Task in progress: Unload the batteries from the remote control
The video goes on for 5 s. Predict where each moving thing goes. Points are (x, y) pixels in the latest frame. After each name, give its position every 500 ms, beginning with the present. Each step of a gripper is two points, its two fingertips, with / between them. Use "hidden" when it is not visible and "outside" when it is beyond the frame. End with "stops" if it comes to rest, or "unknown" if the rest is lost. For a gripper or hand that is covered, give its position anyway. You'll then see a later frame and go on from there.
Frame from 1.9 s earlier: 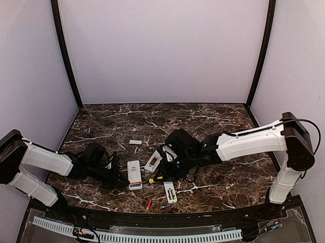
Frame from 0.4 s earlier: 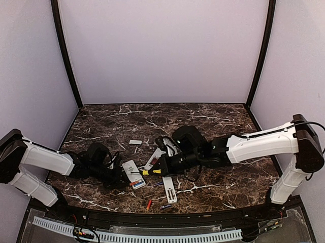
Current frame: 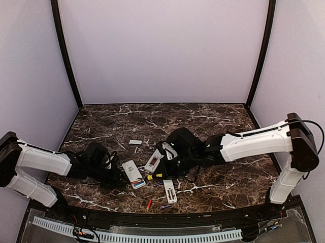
orange battery: (136, 182) (136, 182) (137, 182) (129, 183) (122, 185) (122, 185) (122, 185) (122, 185) hidden hidden hidden
robot's left gripper: (126, 184)/(129, 182) (122, 177)/(127, 174) (126, 175)/(131, 173) (129, 175)/(130, 174) (128, 175)/(130, 174) (126, 174)/(131, 171) (128, 180)/(132, 178) (130, 181)/(132, 180) stops

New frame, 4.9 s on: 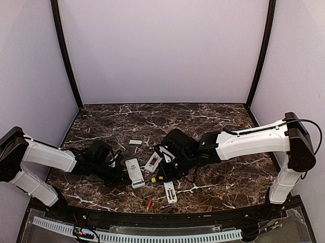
yellow-handled screwdriver: (155, 180) (155, 180) (155, 180) (155, 179) (155, 178) (152, 177) (146, 177) (153, 170) (176, 153) (191, 144) (194, 145)
light blue battery: (138, 184) (138, 184) (138, 184) (138, 184) (138, 183) (138, 183) (140, 187) (152, 198) (154, 200) stops
robot's left gripper: (131, 183)/(132, 182) (131, 183)/(132, 182) (131, 183)/(132, 183) (131, 183)/(132, 183) (131, 183)/(132, 183) (131, 183)/(132, 183) (132, 183)/(132, 183) (125, 180)/(129, 179) (115, 167)/(124, 162) (82, 123)/(93, 116) (79, 123)/(88, 115)
robot's right gripper: (157, 179)/(160, 179) (157, 179)/(160, 179) (157, 179)/(160, 178) (157, 179)/(160, 179) (156, 180)/(159, 179) (156, 178)/(158, 179) (146, 177)/(148, 178) (153, 172)/(156, 172) (166, 163)/(169, 163) (199, 140)/(201, 141) (196, 146)/(198, 147)

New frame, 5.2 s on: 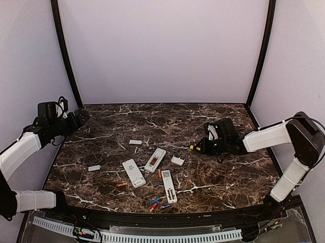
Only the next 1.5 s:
yellow-handled screwdriver: (193, 148) (190, 157) stops
robot's left gripper: (79, 125)/(89, 117) (78, 123)/(87, 115) (80, 120)/(91, 114) (63, 120)/(75, 114)
robot's right gripper: (194, 148)/(198, 149) (193, 149)/(202, 151) (202, 123)/(216, 126) (234, 115)/(247, 119)

